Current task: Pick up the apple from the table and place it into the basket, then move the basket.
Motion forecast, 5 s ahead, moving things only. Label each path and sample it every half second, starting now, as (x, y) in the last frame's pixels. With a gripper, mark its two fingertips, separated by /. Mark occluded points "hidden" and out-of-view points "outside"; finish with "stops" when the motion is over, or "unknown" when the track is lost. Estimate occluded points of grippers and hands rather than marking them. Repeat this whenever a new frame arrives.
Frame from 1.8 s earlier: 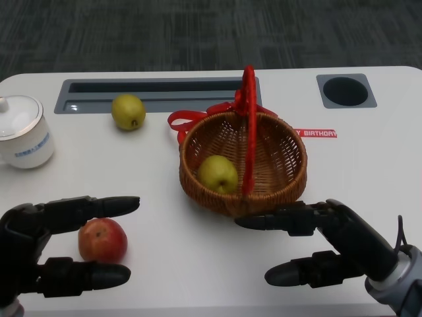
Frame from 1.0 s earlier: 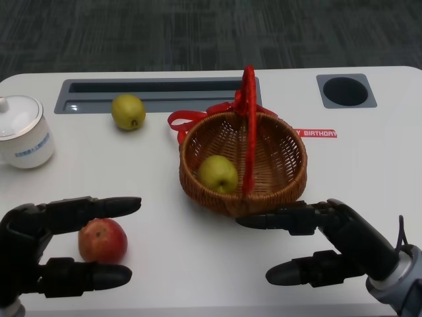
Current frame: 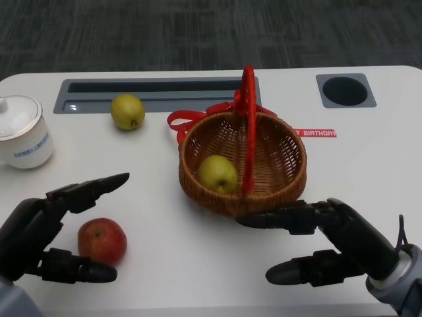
red apple: (103, 242) (103, 242) (102, 232) (106, 228) (116, 230) (129, 218) (146, 183) (173, 148) (200, 131) (219, 138) (259, 167)
left gripper: (116, 275)/(129, 175) (121, 279)/(129, 195) (113, 269)/(117, 190) (118, 258)/(117, 191) (128, 260)/(128, 191) (140, 248)/(141, 178) (157, 216)/(160, 143) (182, 182)/(186, 107) (207, 163)/(214, 91) (220, 162)/(228, 97) (219, 168)/(220, 82)
right gripper: (267, 276)/(237, 221) (266, 275)/(235, 221) (267, 280)/(235, 224) (268, 285)/(236, 228) (266, 285)/(234, 229) (265, 285)/(233, 230) (264, 286)/(232, 230) (263, 290)/(231, 234) (262, 297)/(229, 239) (262, 303)/(229, 243) (263, 302)/(231, 241)

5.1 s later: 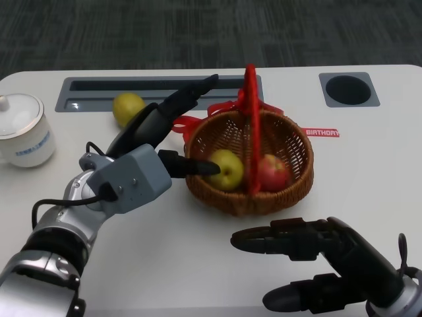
red apple: (268, 174) (264, 174) (263, 175) (262, 177) (261, 178) stops
left gripper: (219, 170)/(218, 77) (189, 185)/(192, 89) (172, 215)/(178, 125) (158, 240)/(168, 155) (162, 240)/(173, 159) (164, 239)/(172, 160) (165, 241)/(173, 163) (166, 243)/(175, 167) (168, 247)/(176, 171) (169, 251)/(175, 175) (170, 256)/(174, 180)
right gripper: (264, 301)/(231, 240) (299, 276)/(263, 221) (310, 239)/(274, 190) (315, 212)/(279, 170) (295, 224)/(259, 191) (292, 236)/(253, 208) (301, 225)/(258, 191) (313, 208)/(265, 166) (311, 207)/(263, 163) (298, 217)/(256, 175) (286, 227)/(249, 188)

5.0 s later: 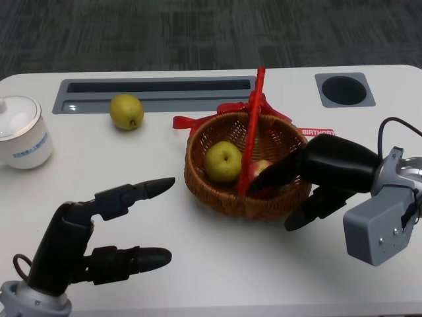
red apple: (260, 180) (267, 179) (272, 182) (272, 186) (267, 186) (279, 169) (305, 149) (349, 130) (378, 124) stops
wicker basket with red handle: (247, 159) (250, 160) (248, 162) (251, 165) (245, 166) (261, 146) (292, 123) (338, 109) (371, 109) stops
yellow-green pear: (224, 162) (226, 165) (224, 175) (227, 183) (226, 188) (239, 163) (269, 140) (312, 124) (342, 120) stops
left gripper: (170, 256)/(174, 180) (172, 259)/(174, 183) (170, 259)/(171, 183) (167, 255)/(165, 181) (164, 251)/(160, 178) (155, 257)/(150, 182) (136, 286)/(126, 208) (110, 314)/(98, 234) (101, 316)/(92, 250) (109, 311)/(102, 240) (117, 304)/(111, 231)
right gripper: (286, 227)/(249, 188) (292, 218)/(263, 181) (292, 214)/(263, 186) (295, 229)/(267, 202) (286, 233)/(258, 206) (292, 211)/(266, 184) (315, 187)/(291, 163) (356, 168)/(330, 142) (384, 160)/(363, 133) (383, 159)/(370, 118) (382, 158)/(378, 102)

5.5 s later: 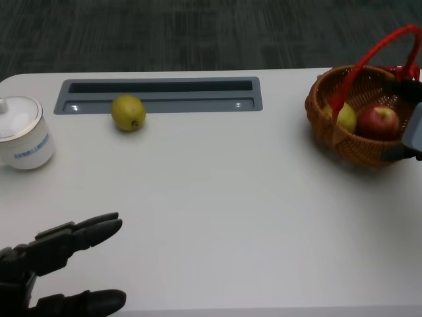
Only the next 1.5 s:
left gripper: (125, 298)/(121, 222) (129, 285)/(127, 208) (133, 272)/(133, 195) (136, 262)/(137, 184)
right gripper: (382, 157)/(385, 86) (345, 188)/(338, 115) (308, 219)/(291, 145) (279, 244)/(254, 168)

